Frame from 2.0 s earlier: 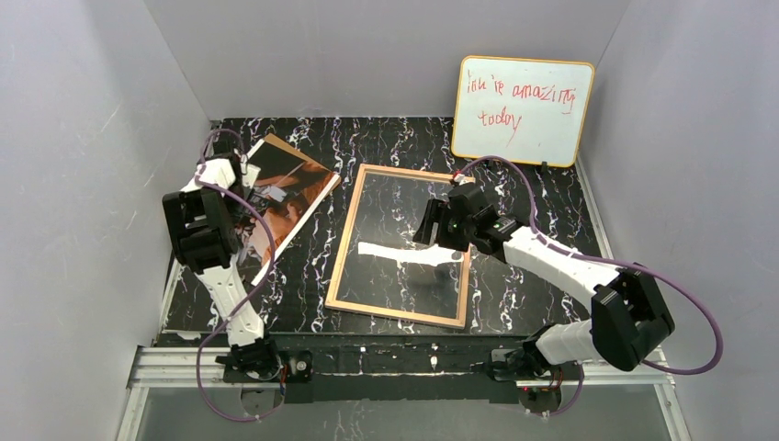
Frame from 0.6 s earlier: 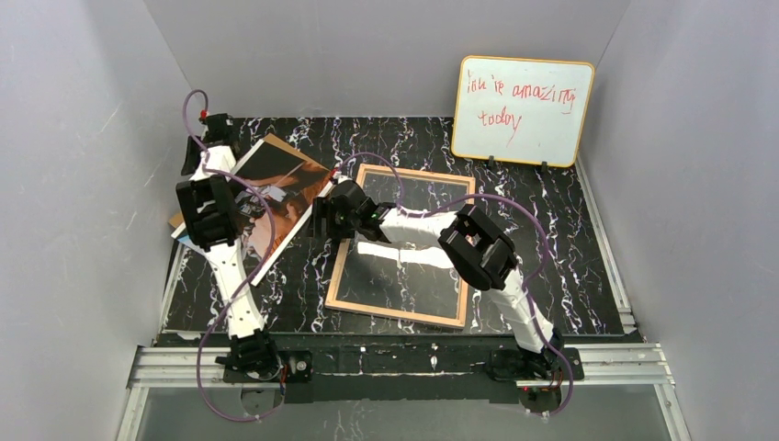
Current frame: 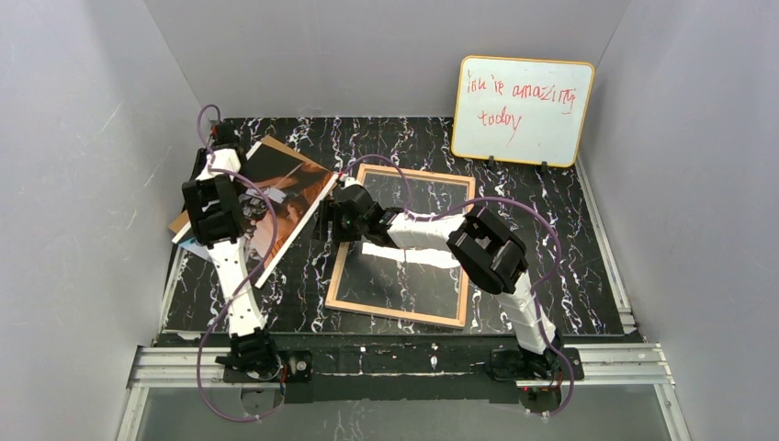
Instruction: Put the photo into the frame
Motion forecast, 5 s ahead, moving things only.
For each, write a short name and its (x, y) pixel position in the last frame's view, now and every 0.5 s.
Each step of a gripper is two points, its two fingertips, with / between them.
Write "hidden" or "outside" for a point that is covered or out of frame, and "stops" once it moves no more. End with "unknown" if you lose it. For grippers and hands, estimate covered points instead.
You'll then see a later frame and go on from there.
printed photo: (260, 210) (262, 219) (264, 222) (264, 223) (264, 224) (264, 224) (263, 223) (262, 221) (266, 220) (275, 220) (347, 133)
robot's left gripper: (192, 189)/(202, 192) (195, 209)/(204, 212) (199, 221)/(208, 224) (203, 212)/(212, 215) (203, 215)/(211, 218) (203, 215)/(211, 218) (203, 215)/(211, 218) (204, 215)/(211, 218) (204, 215)/(211, 218) (198, 214)/(213, 219) (207, 220)/(239, 226)
robot's right gripper: (313, 235)/(335, 235) (310, 233)/(333, 233) (306, 231)/(329, 232) (305, 229)/(327, 234) (297, 232)/(315, 241) (298, 234)/(311, 242) (295, 232)/(305, 239) (291, 230)/(301, 237) (287, 231)/(296, 236) (295, 230)/(295, 230) (355, 162)/(355, 162)

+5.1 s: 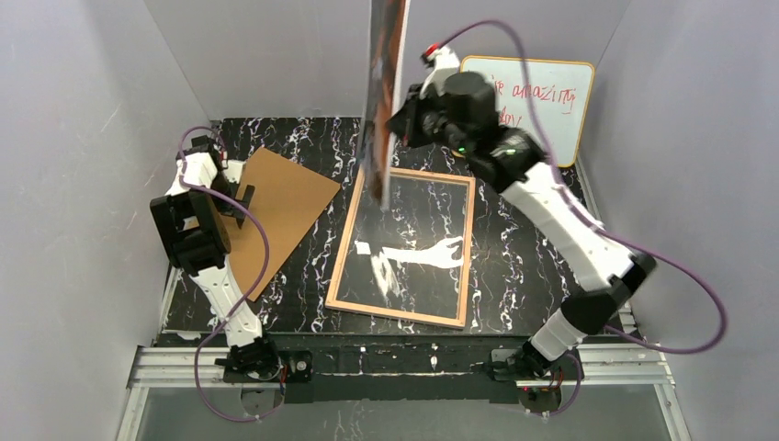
printed photo: (383, 85) (421, 169) (416, 218) (391, 246) (388, 245) (386, 233) (414, 237) (415, 236) (415, 240) stops
robot's left gripper: (209, 222)/(241, 226) (215, 229)/(246, 233) stops
robot's right gripper: (383, 127)/(383, 127) (433, 184)/(433, 184) (392, 237)/(392, 237) (352, 266)/(352, 266) (355, 256)/(355, 256) (345, 224)/(345, 224) (381, 225)/(381, 225) (381, 220)/(381, 220) (377, 229)/(377, 229) (379, 229)/(379, 229) (386, 231)/(386, 231)

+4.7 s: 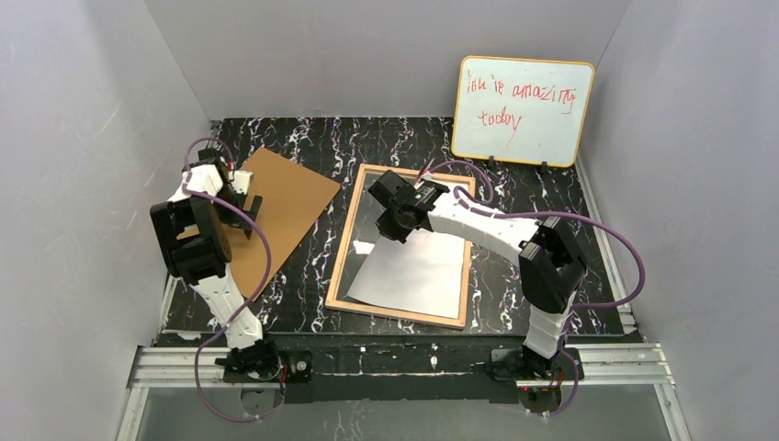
robot's left gripper: (220, 232)/(250, 237) (221, 235)/(251, 239) (219, 233)/(250, 238) (216, 228)/(248, 233) (204, 200)/(236, 203) (195, 199)/(225, 198) (204, 197)/(226, 200) (216, 199)/(229, 203) (226, 212)/(234, 216) (217, 206)/(227, 209) (206, 191)/(216, 192)
robot's right gripper: (385, 232)/(385, 232) (389, 231)/(389, 231) (377, 221)/(394, 234) (366, 215)/(395, 234) (328, 197)/(357, 213) (300, 210)/(325, 225) (300, 208)/(326, 224) (303, 203)/(327, 220) (309, 196)/(332, 213) stops

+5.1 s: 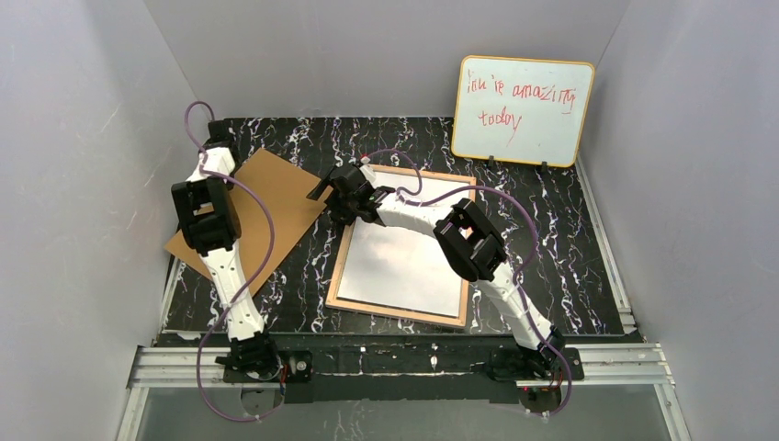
robot's left gripper: (205, 190)/(215, 191) (211, 193)/(221, 194) (218, 203)/(228, 206) (216, 206)/(225, 209) (211, 211)/(220, 215) (211, 214)/(219, 217) (213, 214)/(222, 219) (218, 202)/(231, 204) (205, 189)/(216, 189) stops
robot's right gripper: (311, 195)/(333, 213) (311, 194)/(333, 213) (311, 194)/(331, 213) (310, 189)/(327, 209) (306, 187)/(321, 206) (301, 197)/(315, 215) (300, 207)/(317, 223) (304, 208)/(323, 224) (304, 208)/(323, 224) (304, 208)/(323, 224) (297, 205)/(316, 223)

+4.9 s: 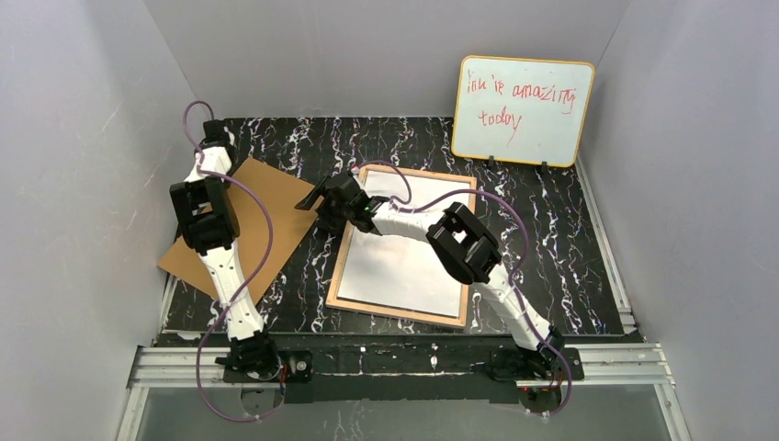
brown backing board: (246, 228) (243, 228) (238, 227) (230, 225) (231, 229) (242, 241) (261, 222) (280, 203) (293, 188) (296, 182) (301, 178)
robot's left gripper: (206, 190)/(216, 191) (208, 190)/(218, 192) (206, 190)/(216, 193) (206, 193)/(215, 196) (210, 199)/(219, 201) (222, 212)/(230, 215) (212, 205)/(234, 213) (247, 172)/(276, 180) (295, 172)/(322, 200) (287, 193)/(310, 220) (292, 197)/(297, 204)
robot's right gripper: (298, 206)/(317, 223) (295, 202)/(309, 220) (290, 199)/(303, 216) (274, 186)/(283, 200) (277, 187)/(287, 200) (286, 195)/(295, 204) (302, 203)/(303, 203) (328, 170)/(328, 170) (333, 148)/(334, 148) (341, 150)/(342, 150) (349, 156)/(349, 157)

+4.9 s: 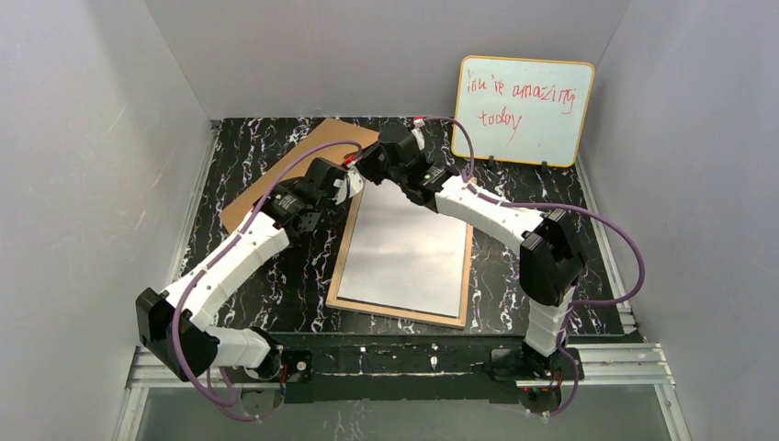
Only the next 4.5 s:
brown backing board: (301, 178) hidden (312, 121) (338, 138) (365, 136) (383, 123) (394, 113) (397, 116) (393, 121) (394, 123)
robot's left gripper: (289, 196)/(298, 206) (300, 196)/(300, 196) (303, 151)/(303, 151) (319, 135)/(319, 135) (345, 127)/(345, 127) (358, 105)/(358, 105) (358, 102)/(358, 102) (359, 104)/(359, 104) (347, 106)/(347, 106) (339, 109)/(339, 109)
robot's right gripper: (348, 157)/(348, 158) (353, 151)/(361, 165) (385, 129)/(396, 154) (437, 143)/(441, 153) (434, 178)/(427, 186) (434, 173)/(431, 174) (441, 161)/(446, 163) (448, 152)/(444, 153) (453, 149)/(450, 151) (456, 147)/(453, 149)

